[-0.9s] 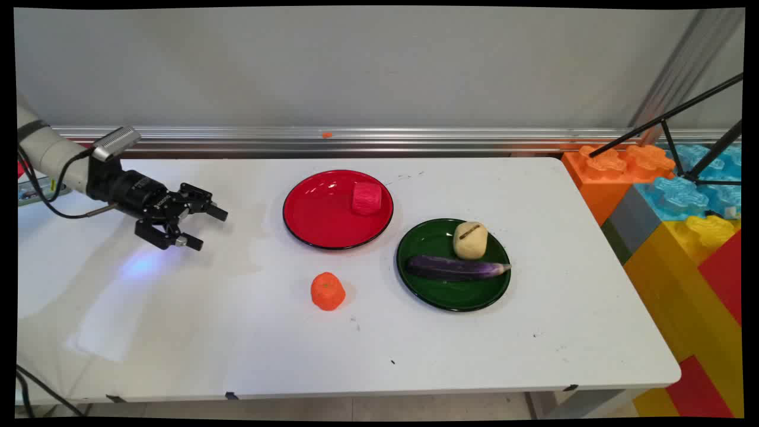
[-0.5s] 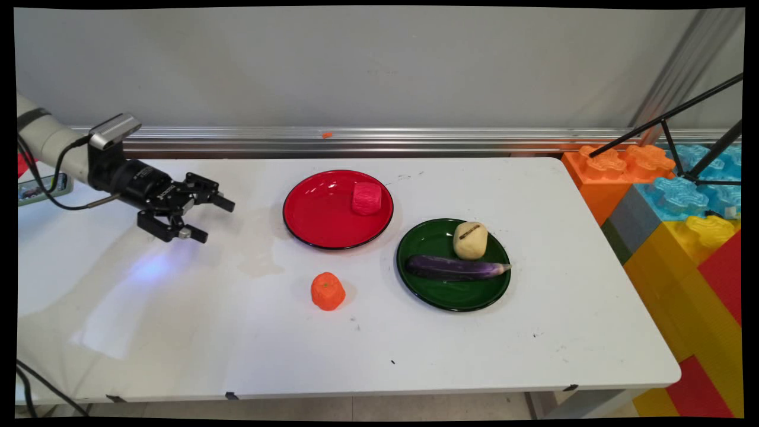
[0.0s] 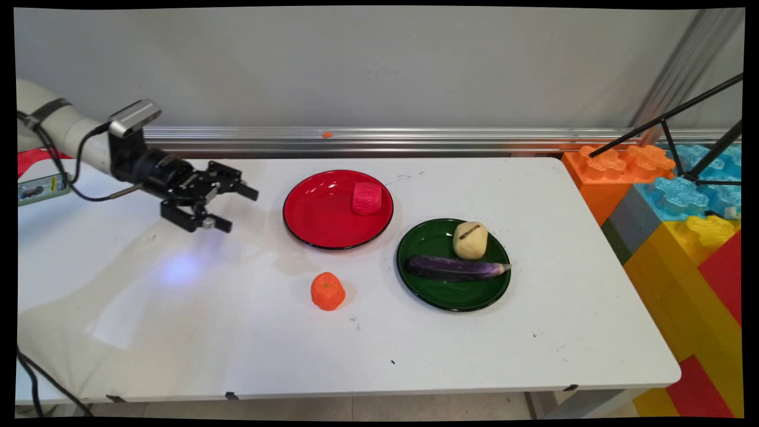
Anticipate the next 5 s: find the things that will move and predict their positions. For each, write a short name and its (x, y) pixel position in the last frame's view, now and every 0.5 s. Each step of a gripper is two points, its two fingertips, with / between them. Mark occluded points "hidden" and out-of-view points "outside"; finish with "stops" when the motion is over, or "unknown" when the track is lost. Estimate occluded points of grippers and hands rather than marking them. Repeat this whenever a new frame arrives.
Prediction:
black two-finger gripper: (256, 196)/(230, 228) (291, 183)/(269, 216) (318, 194)/(298, 226) (345, 206)/(326, 238) (372, 218)/(355, 250) (396, 225)/(381, 256) (416, 230)/(403, 262) (425, 233)/(412, 266) (430, 237)/(417, 270) (432, 241)/(419, 274) (435, 245)/(422, 277)

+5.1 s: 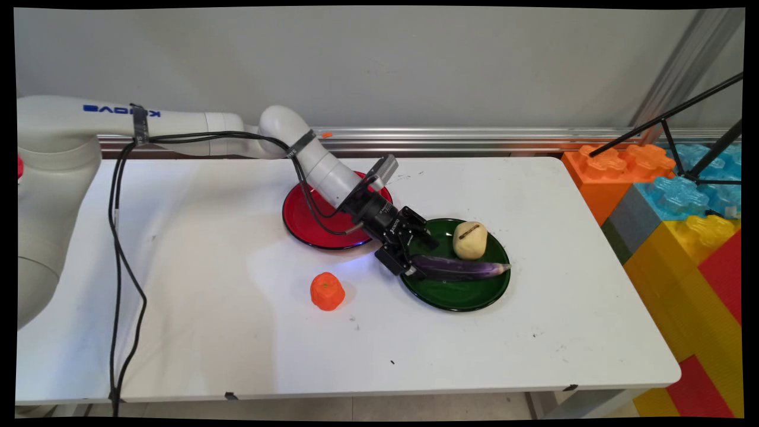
purple eggplant: (457, 268) (457, 265) (457, 263) (459, 255) (453, 246) (425, 247) (375, 259) (330, 278) (299, 306) (296, 319) (301, 324)
black two-finger gripper: (435, 246)/(422, 278) (434, 245)/(424, 272) (433, 245)/(427, 266) (434, 239)/(429, 258) (425, 232)/(420, 250) (397, 233)/(389, 251) (347, 243)/(337, 263) (305, 259)/(294, 281) (276, 285)/(263, 306) (275, 296)/(262, 318) (281, 301)/(268, 323)

